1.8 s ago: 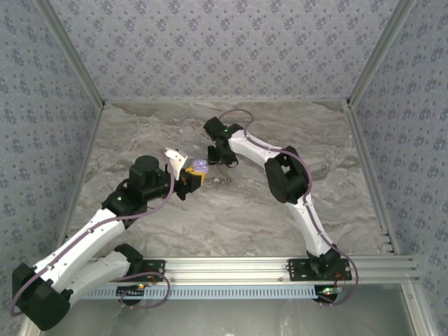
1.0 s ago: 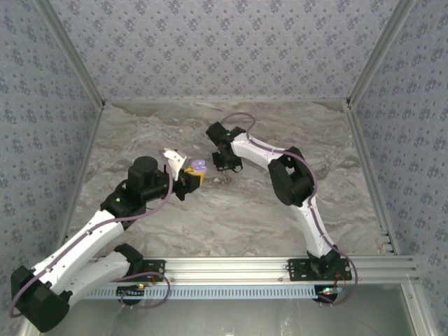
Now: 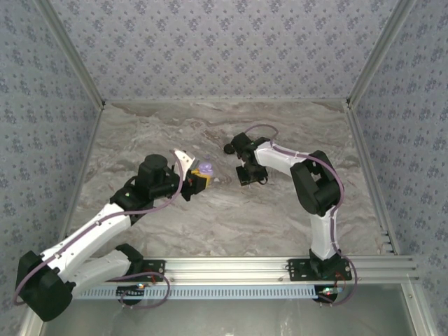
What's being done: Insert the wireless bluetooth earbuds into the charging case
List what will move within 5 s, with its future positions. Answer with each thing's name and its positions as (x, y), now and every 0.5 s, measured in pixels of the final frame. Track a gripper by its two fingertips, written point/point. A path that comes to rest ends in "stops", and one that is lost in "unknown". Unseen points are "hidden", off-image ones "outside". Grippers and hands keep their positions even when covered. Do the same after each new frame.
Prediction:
purple charging case: (206, 169) (206, 169) (209, 171) (210, 172) (211, 173) (216, 175) (221, 177) (224, 174) stops
robot's left gripper: (206, 175)/(209, 178) (206, 175)/(209, 178) (209, 177)/(211, 180) (210, 178)/(212, 180) (210, 177)/(213, 179) (217, 184)/(220, 186) (223, 182)/(225, 184) (225, 177)/(228, 180) stops
robot's right gripper: (246, 183)/(254, 181) (247, 182)/(254, 181) (248, 183)/(254, 182) (247, 184)/(254, 183) (249, 184)/(254, 183) (249, 176)/(254, 176) (232, 165)/(236, 165) (227, 166)/(230, 165) stops

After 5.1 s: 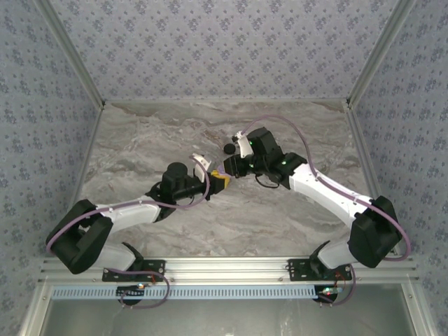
purple charging case: (223, 170) (222, 170) (221, 170) (223, 170) (223, 170) (221, 169) (219, 169) (217, 168) (203, 168) (194, 171) (192, 172)
purple earbud: hidden hidden hidden hidden hidden hidden hidden (220, 169) (206, 168) (197, 172) (195, 172)
robot's left gripper: (226, 176)/(228, 178) (224, 175)/(227, 177) (224, 175)/(226, 177) (225, 176)/(228, 178) (226, 175)/(228, 178) (225, 175)/(227, 177) (225, 175)/(227, 177) (221, 173)/(224, 175) (203, 173)/(206, 176) (195, 176)/(198, 178) (193, 177)/(197, 179)
robot's right gripper: (224, 166)/(228, 164) (224, 167)/(228, 166) (224, 166)/(228, 164) (225, 164)/(229, 162) (225, 165)/(229, 164) (225, 165)/(229, 163) (223, 168)/(228, 167) (224, 165)/(236, 161) (222, 156)/(233, 154) (208, 152)/(218, 149) (203, 151)/(212, 149)

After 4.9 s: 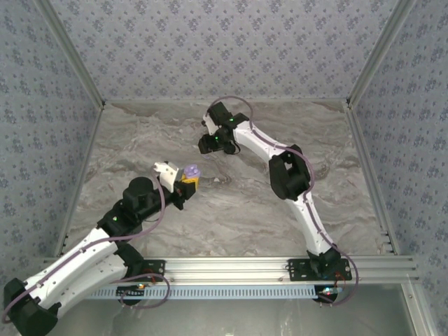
purple earbud: (207, 155) hidden hidden hidden hidden hidden hidden hidden hidden hidden (239, 182)
robot's right gripper: (203, 150)/(213, 148) (203, 157)/(211, 155) (208, 158)/(212, 157) (231, 181)/(234, 180) (241, 190)/(247, 187) (239, 185)/(246, 181) (243, 194)/(245, 192) (246, 190)/(248, 189) (245, 184)/(248, 183) (243, 181)/(249, 178) (237, 177)/(246, 176)

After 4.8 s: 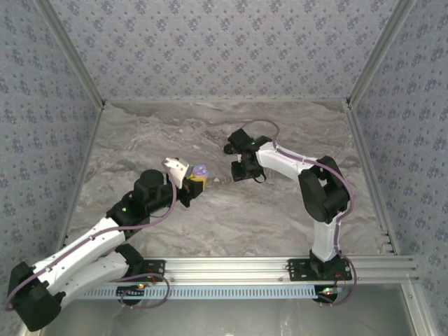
purple charging case: (200, 171) (200, 171) (200, 171) (201, 171) (201, 172) (205, 173) (209, 176) (214, 177) (220, 172) (225, 168) (227, 167)
purple earbud: (203, 172) (203, 172) (203, 172) (203, 172) (204, 173) (207, 174) (211, 177) (216, 178) (222, 173) hidden hidden
robot's left gripper: (201, 177)/(205, 179) (201, 177)/(205, 179) (201, 177)/(205, 179) (201, 177)/(205, 179) (201, 177)/(205, 179) (205, 178)/(208, 180) (209, 181)/(213, 182) (215, 182)/(218, 183) (222, 175)/(224, 177) (227, 170)/(230, 172) (229, 169)/(231, 171)
robot's right gripper: (238, 177)/(248, 175) (236, 178)/(244, 178) (238, 180)/(244, 179) (238, 181)/(244, 180) (238, 182)/(244, 181) (240, 181)/(243, 180) (240, 168)/(244, 167) (238, 160)/(241, 159) (229, 157)/(232, 156) (224, 160)/(227, 159) (223, 160)/(226, 159)

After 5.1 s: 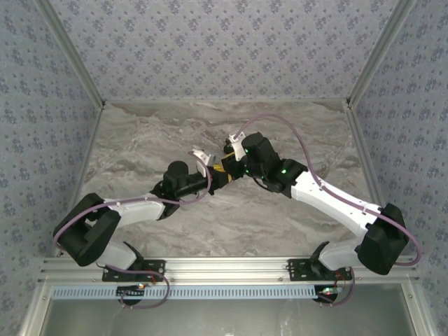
robot's right gripper: (223, 160)/(226, 159) (225, 159)/(228, 158) (224, 160)/(227, 158) (224, 160)/(227, 158) (224, 161)/(227, 159) (224, 162)/(228, 159) (222, 164)/(227, 161) (222, 164)/(228, 161) (240, 157)/(247, 154) (246, 160)/(248, 160) (239, 161)/(240, 160)

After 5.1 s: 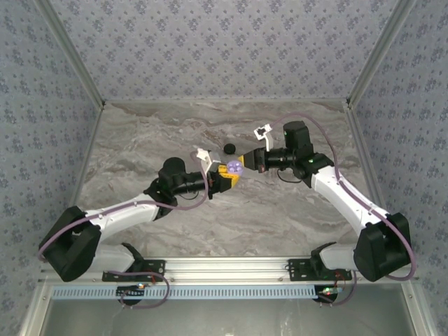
purple charging case: (234, 167) (236, 167) (234, 165) (229, 160) (225, 164) hidden hidden (228, 166) stops
robot's left gripper: (236, 173)/(238, 177) (238, 171)/(240, 175) (235, 169)/(237, 171) (228, 163)/(231, 164) (223, 170)/(226, 170) (227, 168)/(230, 167) (227, 170)/(232, 168) (217, 169)/(230, 167) (193, 157)/(209, 158) (157, 152)/(177, 154) (123, 161)/(147, 159)
robot's right gripper: (238, 160)/(239, 160) (240, 159)/(240, 159) (244, 161)/(246, 161) (258, 161)/(260, 161) (261, 161)/(264, 161) (261, 162)/(264, 162) (261, 163)/(264, 162) (264, 164)/(268, 163) (282, 161)/(290, 160) (302, 157)/(312, 157) (303, 160)/(314, 161)

